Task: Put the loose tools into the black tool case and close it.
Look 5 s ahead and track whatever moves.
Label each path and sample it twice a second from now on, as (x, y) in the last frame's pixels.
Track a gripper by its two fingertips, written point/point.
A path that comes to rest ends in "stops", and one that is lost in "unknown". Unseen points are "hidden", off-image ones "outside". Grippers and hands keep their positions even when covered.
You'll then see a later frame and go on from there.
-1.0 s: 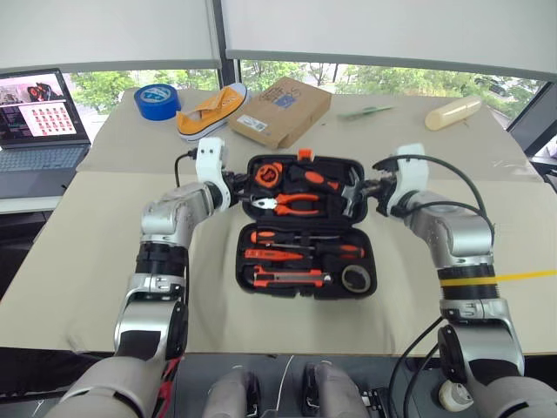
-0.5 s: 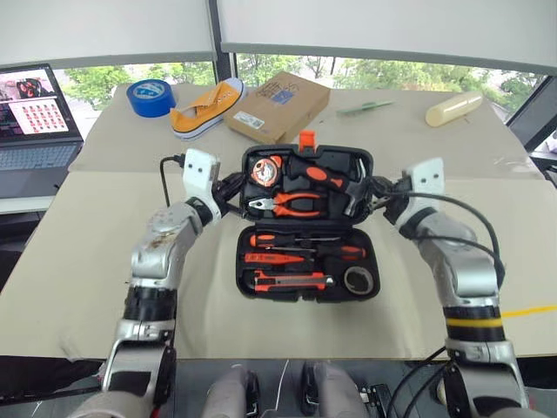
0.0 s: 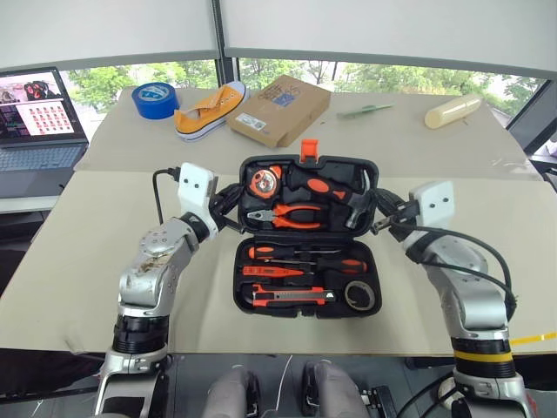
black tool case: (307, 237) (303, 253) (294, 281) (292, 300) (289, 298) (288, 299) (289, 287) (295, 279) (300, 279) (300, 280) (296, 278)
left gripper: (242, 185)/(244, 190) (231, 202)/(232, 209) (220, 210)/(228, 224) (225, 206)/(234, 225) (249, 237)/(249, 249) (254, 243)/(253, 255) (255, 243)/(255, 255) (283, 256)/(282, 267) (319, 271)/(316, 280) (322, 271)/(319, 280) (323, 268)/(320, 276)
right gripper: (374, 188)/(372, 193) (382, 217)/(379, 222) (374, 295)/(369, 303) (363, 354)/(362, 359) (369, 281)/(369, 284) (379, 306)/(379, 309) (363, 292)/(363, 296) (361, 275)/(361, 278) (370, 289)/(370, 292) (352, 290)/(352, 294) (347, 282)/(347, 287)

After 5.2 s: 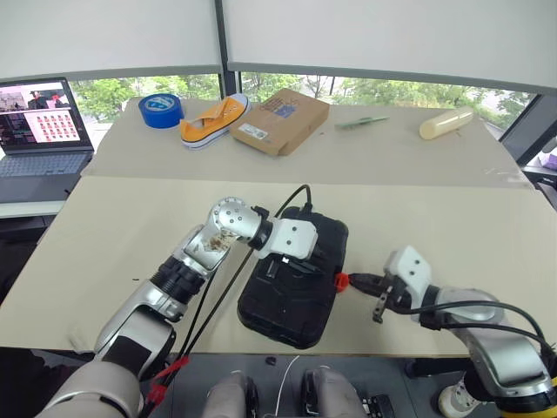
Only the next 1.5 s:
right gripper: (347, 276)/(347, 280) (342, 272)/(342, 276) (337, 268)/(337, 272) (336, 274)/(336, 278)

